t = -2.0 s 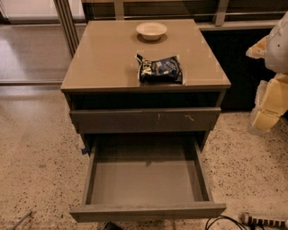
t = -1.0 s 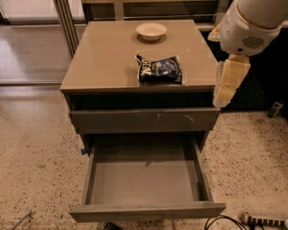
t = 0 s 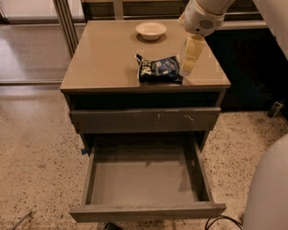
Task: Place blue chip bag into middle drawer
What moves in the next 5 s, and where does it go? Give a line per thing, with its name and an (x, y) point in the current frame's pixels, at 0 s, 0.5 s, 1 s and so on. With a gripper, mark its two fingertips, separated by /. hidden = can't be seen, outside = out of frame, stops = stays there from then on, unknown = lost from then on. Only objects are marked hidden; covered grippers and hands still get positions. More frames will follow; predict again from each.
blue chip bag: (160, 70) (160, 70) (160, 70) (160, 72) (160, 72) (161, 73) (161, 73) (156, 66) (148, 54) (146, 58) (141, 68)
robot gripper: (184, 75)/(178, 21) (173, 82)/(170, 32) (162, 87)/(158, 43) (157, 94)/(153, 57) (154, 93)/(152, 64) (154, 93)/(152, 65) (154, 93)/(152, 65) (149, 76)/(148, 59) (142, 63)/(142, 45) (139, 67)/(138, 49) (134, 78)/(133, 57)

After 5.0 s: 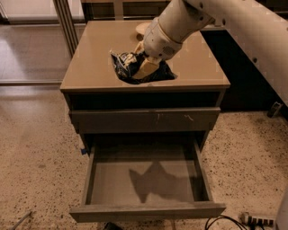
blue chip bag: (141, 68) (143, 84) (148, 95) (155, 112) (164, 131) (165, 141) (166, 151) (167, 158) (171, 170) (173, 175) (169, 169)
robot gripper: (134, 78)/(133, 57) (135, 94)/(134, 74) (140, 104)/(139, 85) (148, 120)/(147, 102) (157, 138)/(156, 122) (161, 149)/(159, 133) (165, 161)/(162, 143) (165, 167)/(163, 149) (166, 177)/(166, 161) (167, 181)/(167, 165) (163, 176)/(163, 161)

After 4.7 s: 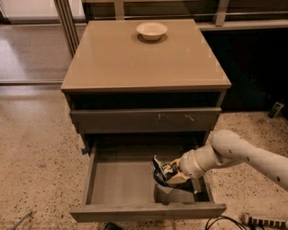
blue chip bag: (173, 176) (167, 166) (160, 156) (154, 152) (152, 158) (150, 163) (150, 168) (149, 171) (146, 173) (143, 176) (142, 177)
robot gripper: (167, 182)/(167, 167) (161, 172)/(161, 158) (154, 162)/(155, 148) (149, 157)/(149, 144) (146, 163)/(146, 150) (144, 169)/(144, 156) (144, 174)/(144, 161) (143, 177)/(143, 164) (140, 178)/(140, 165) (137, 181)/(137, 168) (136, 181)/(136, 169)

